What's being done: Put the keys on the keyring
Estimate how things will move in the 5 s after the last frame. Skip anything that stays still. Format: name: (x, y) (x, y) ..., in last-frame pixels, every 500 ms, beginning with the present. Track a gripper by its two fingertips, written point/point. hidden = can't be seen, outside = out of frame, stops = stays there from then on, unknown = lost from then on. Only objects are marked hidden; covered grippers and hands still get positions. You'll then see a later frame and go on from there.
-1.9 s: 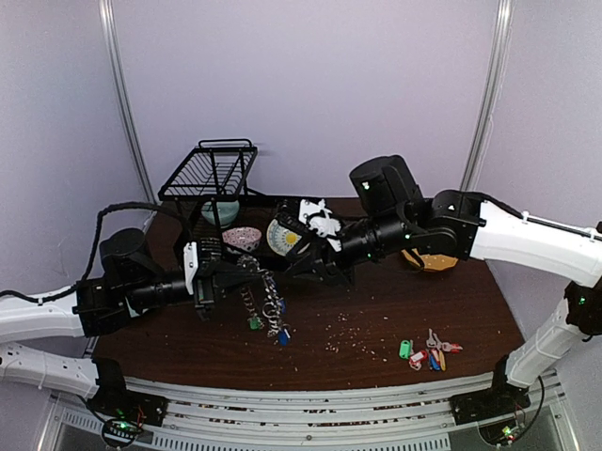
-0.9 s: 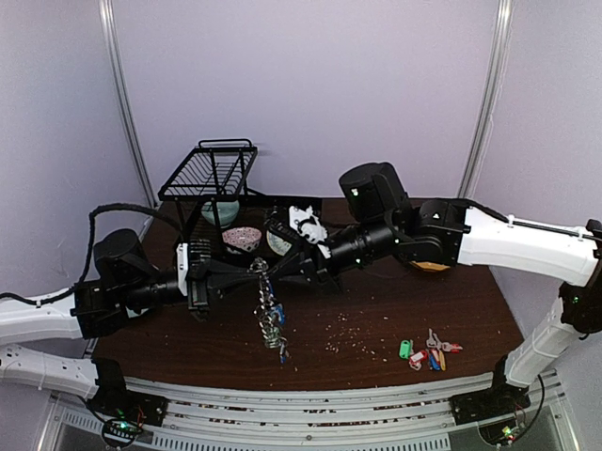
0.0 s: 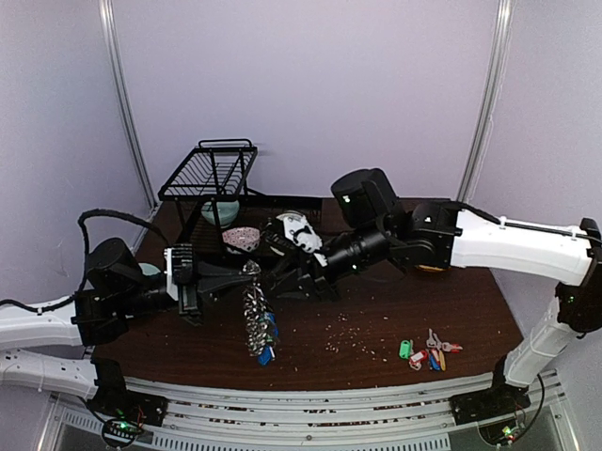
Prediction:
large metal keyring with tagged keys: (256, 309) (250, 303) (258, 303) (269, 304) (281, 298) (277, 300) (273, 303) (270, 304) stops
left gripper: (253, 274)/(253, 279) (252, 273)/(252, 277) (252, 272)/(252, 276) (252, 260)/(256, 279) (265, 258)/(265, 275) (267, 262)/(267, 275) (269, 267)/(269, 276) (268, 270)/(268, 277) (265, 273)/(265, 278) stops
right gripper: (261, 280)/(266, 295) (264, 257)/(262, 280) (253, 269)/(254, 275) (260, 269)/(262, 273) (275, 262)/(277, 266) (274, 264)/(276, 269) (273, 267)/(275, 272) (276, 265)/(277, 274) (281, 260)/(281, 274) (279, 262)/(278, 278) (267, 271)/(269, 282)

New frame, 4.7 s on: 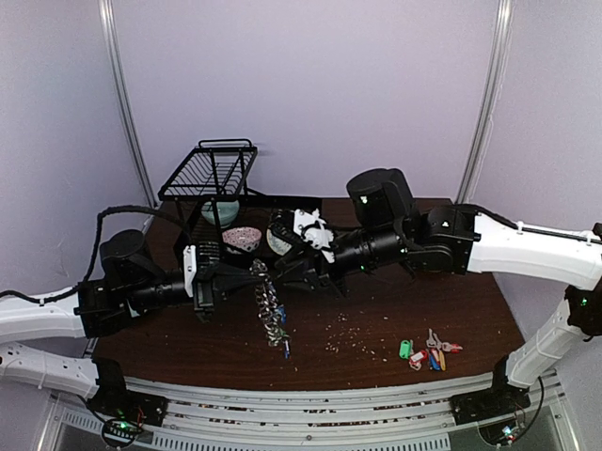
large metal keyring with tagged keys: (269, 304) (266, 305) (257, 309) (257, 314) (254, 317) (243, 307) (252, 305) (252, 307) (309, 305) (275, 320) (299, 328)
left gripper: (262, 275)/(262, 280) (261, 276)/(261, 281) (257, 280)/(257, 285) (254, 279)/(254, 284) (251, 278)/(251, 282) (249, 274)/(249, 279) (250, 273)/(250, 278) (249, 270)/(252, 280) (246, 250)/(255, 277) (238, 235)/(252, 269) (236, 233)/(253, 268)
right gripper: (275, 265)/(274, 281) (264, 274)/(267, 283) (260, 283)/(263, 287) (257, 282)/(260, 286) (256, 278)/(258, 285) (261, 266)/(260, 283) (252, 272)/(253, 282) (253, 273)/(254, 280) (300, 277)/(301, 282) (288, 294)/(289, 299) (295, 310)/(296, 315)

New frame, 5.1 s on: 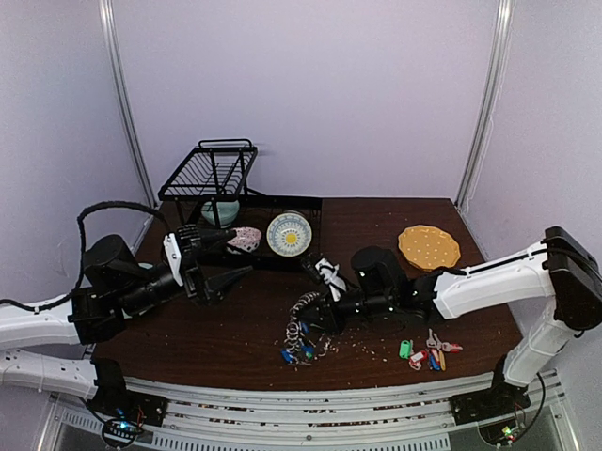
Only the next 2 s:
large metal keyring with tagged keys: (307, 329) (326, 333) (321, 332) stops
left gripper: (236, 233)/(253, 268) (238, 235)/(254, 271) (228, 221)/(249, 259) (215, 204)/(244, 244) (166, 222)/(179, 246)
right gripper: (297, 313)/(299, 318) (303, 318)/(307, 322) (344, 276)/(357, 296) (400, 226)/(409, 250) (465, 236)/(459, 257)

